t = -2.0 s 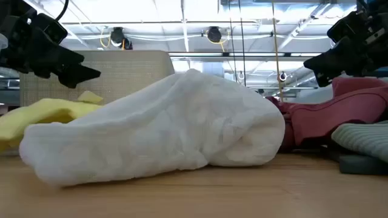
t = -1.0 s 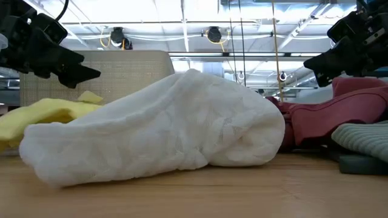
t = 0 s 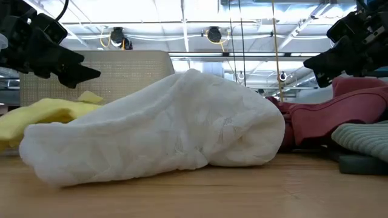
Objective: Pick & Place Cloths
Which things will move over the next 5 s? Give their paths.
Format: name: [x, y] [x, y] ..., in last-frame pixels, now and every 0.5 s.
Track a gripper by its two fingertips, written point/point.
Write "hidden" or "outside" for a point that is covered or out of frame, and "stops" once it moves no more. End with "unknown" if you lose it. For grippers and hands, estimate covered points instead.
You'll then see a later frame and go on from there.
robot's left gripper: [101, 74]/[83, 60] [101, 74]/[83, 60] [101, 75]/[84, 60] [104, 53]/[88, 26] outside outside outside outside outside outside outside
robot's right gripper: [305, 69]/[305, 69] [302, 71]/[302, 71] [302, 71]/[301, 71] [288, 32]/[288, 32] [270, 51]/[270, 52] [276, 90]/[276, 89] [282, 114]/[279, 110] [282, 131]/[279, 127] [275, 133]/[274, 131] [275, 130]/[275, 130] [275, 110]/[275, 110]

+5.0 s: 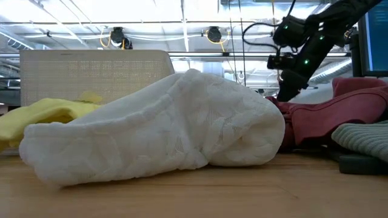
robot's right gripper: [275, 110]/[275, 110] [270, 56]/[270, 56] outside [277, 38]/[277, 39] [293, 97]/[285, 95] [283, 119]/[281, 117] [276, 136]/[277, 133] [282, 149]/[282, 147] [291, 123]/[291, 123] [273, 20]/[273, 20] outside

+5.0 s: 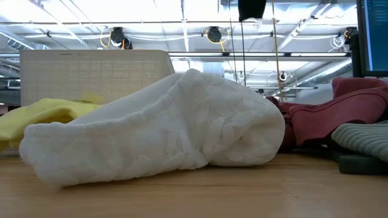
black sock: [252, 7] [230, 3] [209, 5] [194, 13] [179, 21] [180, 23] [174, 25] hidden hidden hidden hidden
robot's right gripper: outside outside outside outside outside outside outside outside/[234, 2] [244, 2]/[241, 7] stops

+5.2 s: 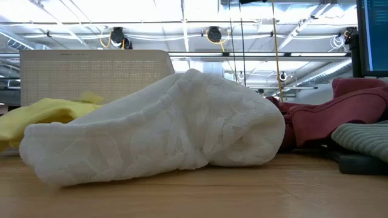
robot's right gripper: [244, 2]/[241, 7] [258, 17]/[255, 22] [282, 42]/[280, 48] [323, 84]/[317, 89] [345, 66]/[335, 74] outside outside outside outside outside outside

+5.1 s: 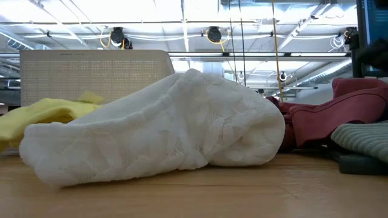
light grey ribbed sock: [366, 139] [368, 129] [365, 145] [362, 165] stops

